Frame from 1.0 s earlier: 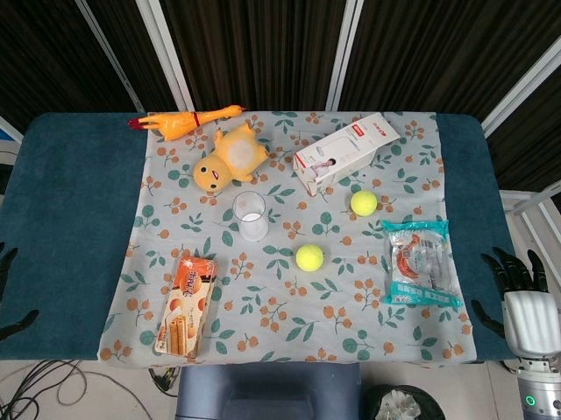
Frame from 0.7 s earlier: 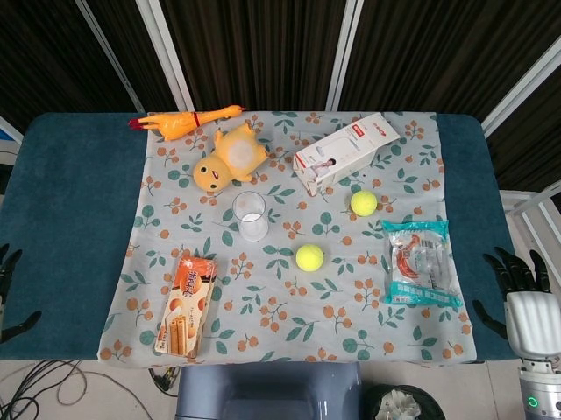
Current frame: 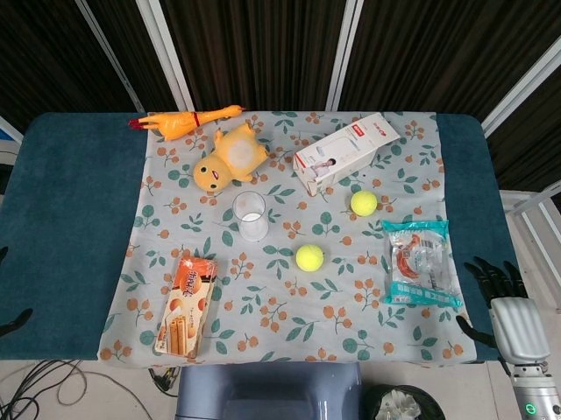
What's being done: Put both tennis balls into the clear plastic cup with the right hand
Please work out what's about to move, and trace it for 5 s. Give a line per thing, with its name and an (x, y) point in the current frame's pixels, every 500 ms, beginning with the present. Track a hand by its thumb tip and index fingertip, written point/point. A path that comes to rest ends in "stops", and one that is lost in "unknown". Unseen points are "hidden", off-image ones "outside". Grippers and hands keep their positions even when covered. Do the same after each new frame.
yellow tennis ball: (309, 257) (309, 257) (309, 257) (309, 257) (309, 258) (310, 257) (323, 232) (312, 197) (270, 193) (250, 205) (252, 219)
left robot hand: (32, 310)/(7, 248) (30, 309)/(5, 248) (27, 307)/(2, 246) (26, 306)/(0, 244) (24, 305)/(0, 243) (21, 304)/(0, 242) stops
right robot hand: (458, 317)/(465, 263) (399, 304)/(391, 250) (348, 298)/(336, 246) (321, 287)/(312, 242) (308, 279)/(301, 244) (306, 272)/(301, 244) (317, 249)/(314, 218) (305, 213)/(303, 180) (263, 210)/(260, 177) (245, 218)/(238, 182) (248, 222)/(240, 179)

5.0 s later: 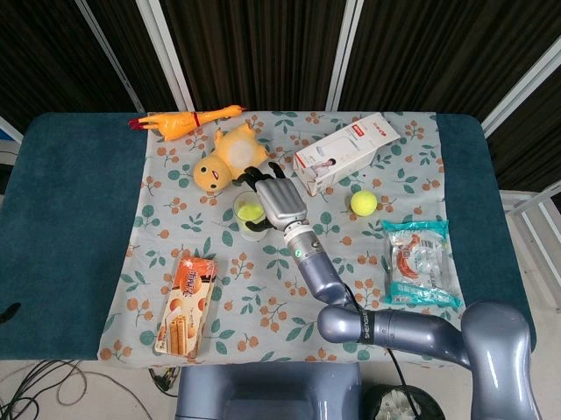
yellow tennis ball: (364, 203) (364, 203) (364, 203) (364, 203) (364, 203) (364, 203) (363, 199) (352, 187) (303, 176) (251, 201) (250, 213)
right robot hand: (246, 224)/(238, 181) (278, 201)/(274, 146) (374, 215)/(377, 165) (387, 228)/(391, 185) (367, 223)/(372, 181) (357, 220)/(359, 183) (358, 214)/(359, 185) (348, 201)/(348, 172) (301, 194)/(295, 160) (251, 219)/(242, 185) (250, 230)/(241, 187)

